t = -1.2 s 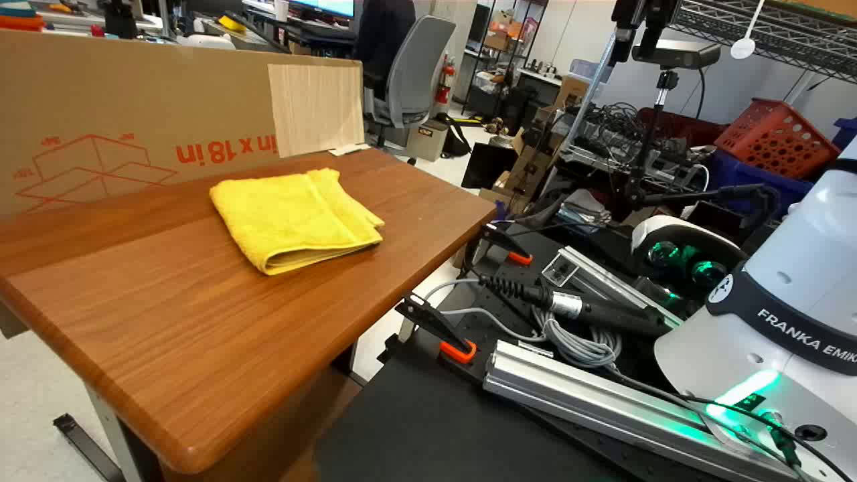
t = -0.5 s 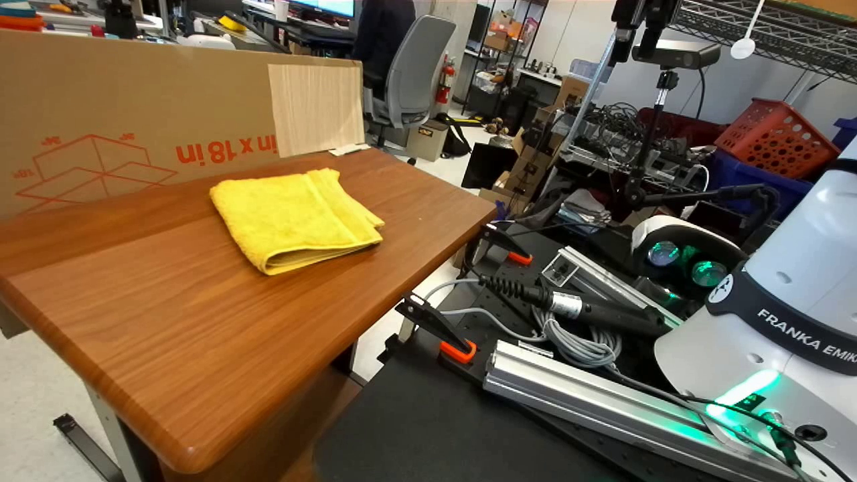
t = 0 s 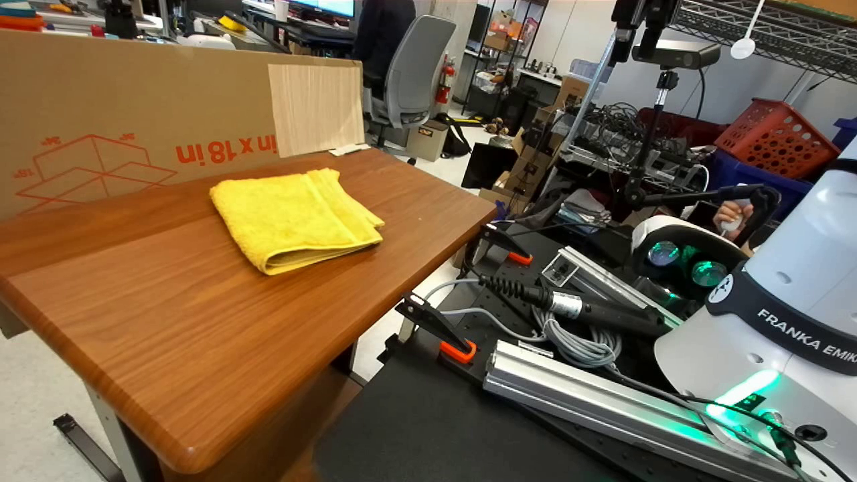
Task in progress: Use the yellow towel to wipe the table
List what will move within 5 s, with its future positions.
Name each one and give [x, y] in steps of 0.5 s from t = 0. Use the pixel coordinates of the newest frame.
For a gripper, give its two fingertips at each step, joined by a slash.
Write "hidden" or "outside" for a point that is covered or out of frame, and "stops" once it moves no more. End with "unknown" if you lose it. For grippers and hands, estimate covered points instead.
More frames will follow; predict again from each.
yellow towel: [293, 218] [293, 218] [293, 218] [293, 218] [293, 218] [293, 218] [292, 219] [290, 220] [288, 221] [285, 225] [263, 231]
gripper: [643, 59]/[619, 63] [611, 56]/[576, 52] [520, 72]/[466, 70] [467, 97]/[410, 101] [438, 147]/[376, 142] [396, 218]/[333, 213] [349, 196]/[275, 180] [338, 212]/[268, 198] [322, 232]/[251, 223] [323, 238]/[253, 237] [295, 247]/[221, 249]

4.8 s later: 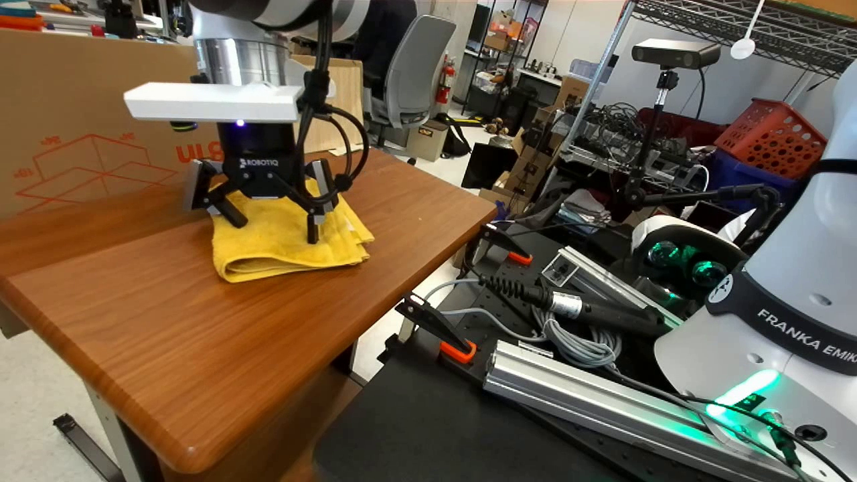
yellow towel: [283, 228] [234, 236] [185, 245] [195, 207] [264, 179] [325, 183] [385, 186] [427, 188] [437, 197] [418, 223] [367, 259]
gripper: [312, 242]/[242, 243] [265, 263]/[181, 267] [222, 254]/[138, 251] [221, 224]/[155, 212] [282, 201]/[237, 188] [353, 200]/[312, 190] [412, 207]/[371, 197] [435, 204]/[398, 192] [448, 211]/[407, 201] [449, 242]/[395, 239] [417, 275]/[350, 287]

